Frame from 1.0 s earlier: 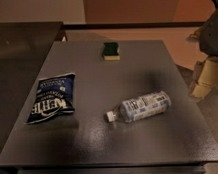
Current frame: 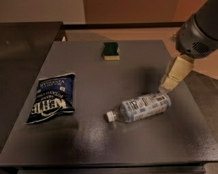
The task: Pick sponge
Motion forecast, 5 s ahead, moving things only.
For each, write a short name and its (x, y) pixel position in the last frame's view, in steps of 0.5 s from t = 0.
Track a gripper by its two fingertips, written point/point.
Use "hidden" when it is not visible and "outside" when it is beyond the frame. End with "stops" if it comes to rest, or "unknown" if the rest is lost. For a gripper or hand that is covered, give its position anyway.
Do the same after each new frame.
green and yellow sponge: (111, 51) (111, 51) (111, 51) (111, 51) (111, 51) (111, 51) (110, 52) (108, 52) (108, 50) (108, 43) (106, 34)
robot gripper: (163, 90)/(171, 39) (142, 77)/(156, 36) (128, 63)/(146, 33) (120, 59)/(134, 37) (113, 60)/(125, 41) (109, 63)/(117, 44) (108, 62)/(113, 47) (107, 59)/(111, 48) (108, 57)/(111, 46) (108, 50)/(111, 39) (108, 41)/(112, 30)

